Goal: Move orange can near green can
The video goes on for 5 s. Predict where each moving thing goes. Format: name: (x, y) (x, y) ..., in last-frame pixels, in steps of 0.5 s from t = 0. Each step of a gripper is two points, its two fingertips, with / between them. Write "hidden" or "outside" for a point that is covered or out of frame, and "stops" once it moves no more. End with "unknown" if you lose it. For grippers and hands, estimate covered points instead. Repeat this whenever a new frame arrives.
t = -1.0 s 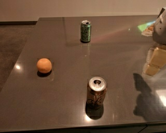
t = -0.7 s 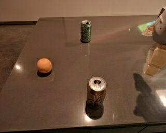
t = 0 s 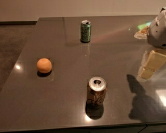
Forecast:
orange soda can: (96, 93) (96, 93) (96, 93) (96, 93) (96, 92) (96, 92) (97, 84) (100, 71) (106, 56) (106, 49) (102, 45)
robot gripper: (135, 36)/(139, 80) (122, 46)/(128, 93) (110, 55)/(117, 106) (100, 63)/(107, 113) (96, 68)/(101, 107) (93, 74)/(94, 102) (92, 69)/(93, 91) (96, 58)/(95, 76) (105, 43)/(100, 60) (105, 37)/(100, 51) (101, 34)/(96, 46)

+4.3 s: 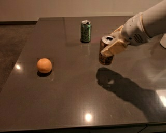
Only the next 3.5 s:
orange soda can: (107, 50) (103, 46) (100, 42) (96, 39) (95, 38) (95, 38) (94, 38) (93, 38)
robot gripper: (106, 38)/(101, 53) (102, 35)/(98, 48) (99, 32)/(94, 43) (95, 30)/(91, 39) (94, 29)/(90, 38) (93, 29)/(89, 37) (92, 29)/(88, 37) (92, 29)/(87, 36)

